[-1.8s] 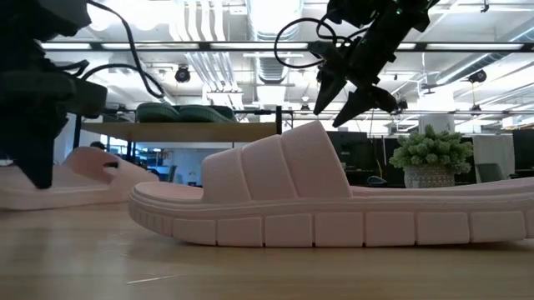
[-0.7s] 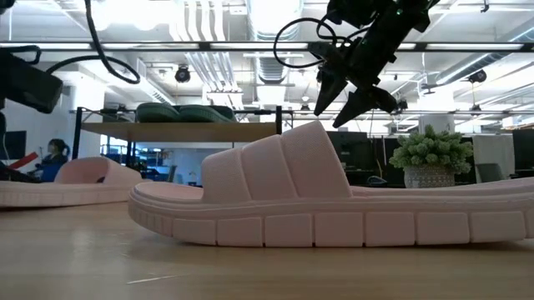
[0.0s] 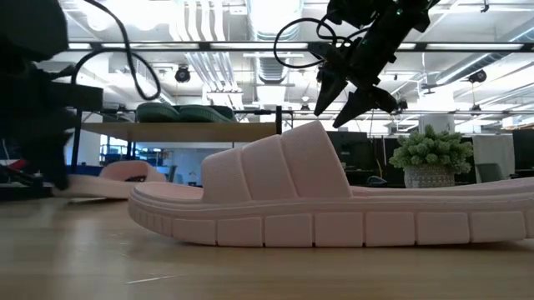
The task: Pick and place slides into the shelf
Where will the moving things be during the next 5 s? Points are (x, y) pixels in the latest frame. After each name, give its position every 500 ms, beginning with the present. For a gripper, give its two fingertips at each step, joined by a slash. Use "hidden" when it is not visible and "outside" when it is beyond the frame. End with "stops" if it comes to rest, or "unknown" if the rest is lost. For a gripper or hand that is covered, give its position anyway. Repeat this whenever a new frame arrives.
pink slide sandal: (340, 197) (340, 197) (340, 197) (321, 198) (288, 199) (255, 201) (234, 198) (221, 193) (207, 188) (206, 179) (214, 167)
robot's left gripper: (69, 180)/(70, 180) (83, 155)/(83, 155) (43, 122)/(43, 120) (62, 71)/(62, 69) (83, 49)/(84, 47) (56, 70)/(56, 68) (51, 74)/(51, 72) (49, 77)/(48, 75) (40, 78)/(39, 77) (36, 85)/(36, 84) (37, 86)/(37, 85)
robot's right gripper: (316, 117)/(332, 127) (315, 113)/(331, 127) (384, 139)/(395, 155) (426, 95)/(426, 95) (369, 122)/(369, 122) (294, 159)/(294, 160) (240, 138)/(257, 152) (205, 106)/(248, 146) (149, 145)/(169, 167) (213, 139)/(213, 140) (189, 129)/(201, 143)

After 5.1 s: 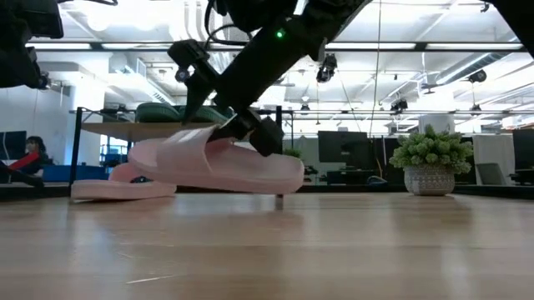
pink slide sandal: (215, 165) (218, 187) (218, 187) (218, 187) (218, 187) (218, 187) (220, 186) (224, 185) stops
robot's left gripper: (37, 86)/(37, 85) (39, 87)/(38, 85) (41, 90)/(41, 88) (38, 99)/(38, 98) (39, 98)/(38, 97) (39, 98)/(38, 97) (40, 96)/(40, 95) (41, 93)/(41, 91) stops
robot's right gripper: (185, 125)/(200, 140) (199, 146)/(218, 158) (260, 144)/(277, 145) (280, 175)/(289, 175) (248, 189)/(255, 190) (207, 159)/(214, 162) (197, 184)/(204, 186) (203, 138)/(209, 140) (267, 170)/(273, 170) (260, 194)/(267, 193) (214, 148)/(221, 150)

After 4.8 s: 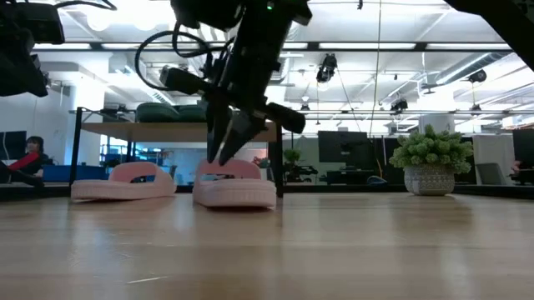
pink slide sandal: (234, 185) (218, 185) (202, 185) (194, 185) (187, 184) (183, 183) (184, 182) (186, 182) (189, 182) stops
robot's right gripper: (211, 165)/(219, 167) (282, 167)/(289, 166) (246, 202)/(253, 202) (216, 182)/(222, 183) (225, 190)/(232, 192) (184, 190)/(192, 194) (172, 179)/(178, 183) (156, 186)/(162, 190) (172, 187)/(177, 190) (145, 175)/(151, 179) (120, 143)/(125, 148)

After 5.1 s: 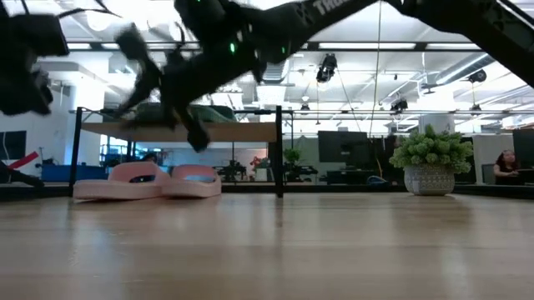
pink slide sandal: (123, 184) (123, 184) (123, 184) (128, 183) (123, 184) (118, 184) (117, 183) (117, 183) (113, 184) stops
robot's left gripper: (45, 118)/(45, 117) (59, 158)/(58, 157) (74, 181)/(74, 181) (102, 171)/(103, 171) (120, 178)/(120, 178) (109, 188)/(109, 188) (123, 164)/(124, 164) (106, 189)/(107, 189) (79, 192)/(80, 192) (90, 170)/(91, 170) (81, 173)/(82, 173)
robot's right gripper: (114, 122)/(118, 127) (152, 31)/(158, 36) (170, 15)/(175, 20) (170, 15)/(175, 19) (168, 12)/(173, 17) (167, 12)/(173, 17) (174, 21)/(179, 25) (182, 32)/(187, 35) (184, 36)/(190, 39) stops

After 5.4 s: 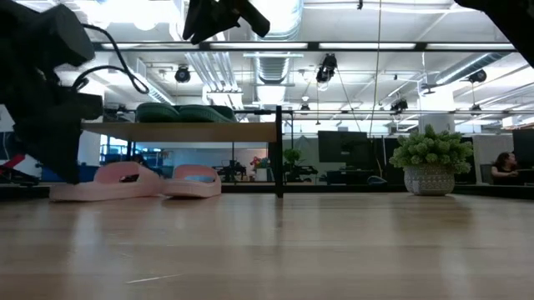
pink slide sandal: (108, 184) (107, 184) (113, 183) (116, 183) (117, 183) (118, 183) (120, 183) (115, 183) stops
robot's left gripper: (78, 176)/(79, 176) (86, 152)/(86, 151) (67, 193)/(68, 193) (74, 184)/(76, 184) (90, 164)/(92, 164) (99, 180)/(101, 179) (86, 195)/(87, 195) (80, 191)/(81, 191) (83, 169)/(84, 169) (77, 177)/(78, 177) (99, 183)/(100, 183)
robot's right gripper: (186, 38)/(191, 41) (191, 47)/(196, 50) (193, 50)/(197, 52) (200, 57)/(204, 59) (199, 58)/(204, 60) (201, 60)/(205, 61) (202, 60)/(206, 62) (202, 60)/(206, 62) (200, 59)/(204, 61) stops

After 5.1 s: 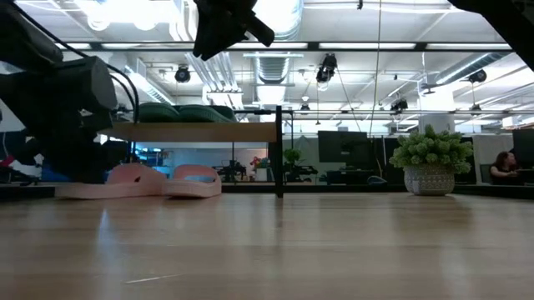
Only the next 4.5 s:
robot's left gripper: (101, 184)/(103, 184) (133, 180)/(135, 180) (145, 172)/(146, 171) (134, 196)/(135, 196) (97, 196)/(98, 197) (86, 192)/(87, 193) (123, 167)/(124, 167) (110, 153)/(119, 152) (106, 165)/(111, 169) (104, 152)/(105, 159)
robot's right gripper: (198, 55)/(202, 58) (198, 56)/(203, 58) (199, 57)/(204, 59) (201, 58)/(205, 60) (203, 60)/(207, 62) (202, 60)/(207, 62) (204, 61)/(208, 63) (206, 64)/(211, 65) (209, 69)/(214, 70) (207, 70)/(211, 72)

